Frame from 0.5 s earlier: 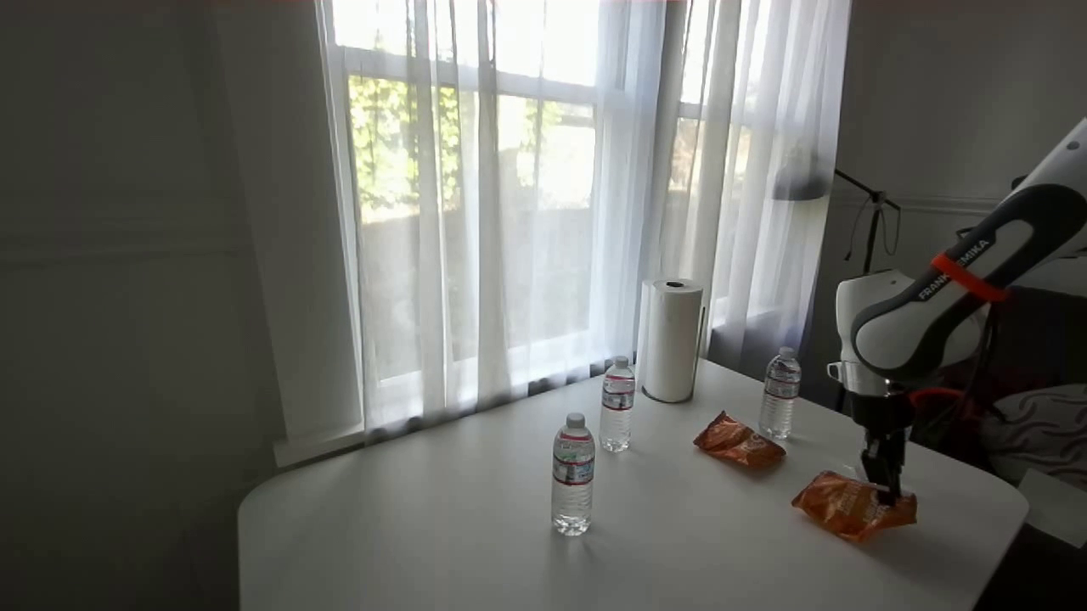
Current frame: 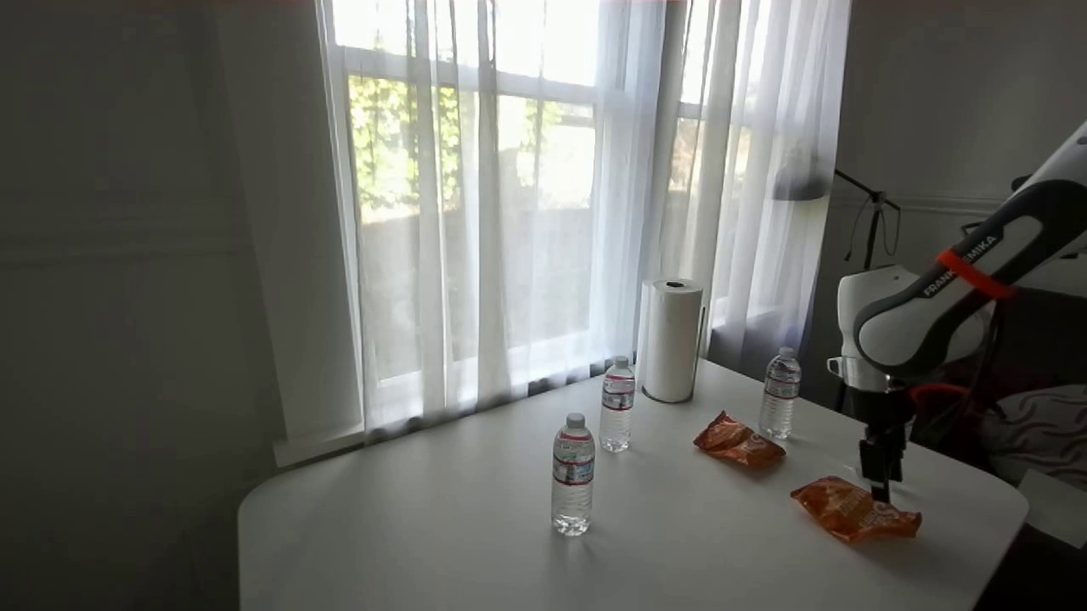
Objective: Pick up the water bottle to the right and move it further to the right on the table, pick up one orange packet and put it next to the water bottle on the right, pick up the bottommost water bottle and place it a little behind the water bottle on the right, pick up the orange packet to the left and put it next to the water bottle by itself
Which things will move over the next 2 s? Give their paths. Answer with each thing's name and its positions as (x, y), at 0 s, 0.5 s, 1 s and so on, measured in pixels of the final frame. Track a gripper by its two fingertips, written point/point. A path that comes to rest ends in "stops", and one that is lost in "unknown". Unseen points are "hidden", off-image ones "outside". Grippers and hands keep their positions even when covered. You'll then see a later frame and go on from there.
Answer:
gripper: (894, 479)/(883, 498) (895, 438)/(878, 461) (911, 382)/(886, 402) (927, 319)/(891, 334) (933, 288)/(893, 300)

